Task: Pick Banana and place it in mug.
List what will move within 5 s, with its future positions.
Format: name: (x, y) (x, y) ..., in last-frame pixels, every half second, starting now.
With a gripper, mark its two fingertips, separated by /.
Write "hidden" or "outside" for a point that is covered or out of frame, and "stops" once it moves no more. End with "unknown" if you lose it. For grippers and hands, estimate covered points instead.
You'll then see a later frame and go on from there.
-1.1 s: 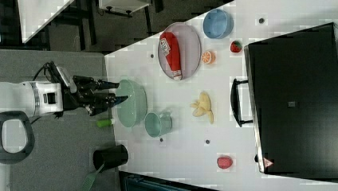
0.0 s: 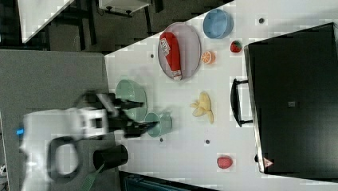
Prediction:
yellow peeled toy banana: (203, 106) (203, 106) (204, 106) (204, 106) (199, 107) (188, 110) (170, 112) (132, 111) (115, 123) (116, 136) (139, 127)
black two-finger robot gripper: (144, 104)/(158, 123) (178, 106)/(191, 123) (192, 104)/(206, 118) (198, 104)/(211, 114) (196, 106)/(207, 113) (184, 109)/(195, 117) (166, 112)/(176, 119) (127, 113)/(139, 120) (110, 124)/(121, 131) (112, 134)/(121, 141) (136, 126)/(144, 133)

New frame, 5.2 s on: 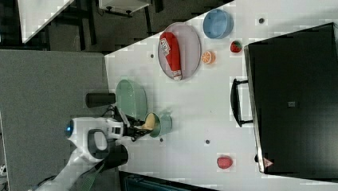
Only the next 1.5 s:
yellow peeled toy banana: (148, 124) (151, 125) (153, 125) (155, 126)
black two-finger robot gripper: (146, 123)/(153, 130) (132, 117)/(140, 130) (118, 112)/(128, 130) (104, 106)/(115, 129)

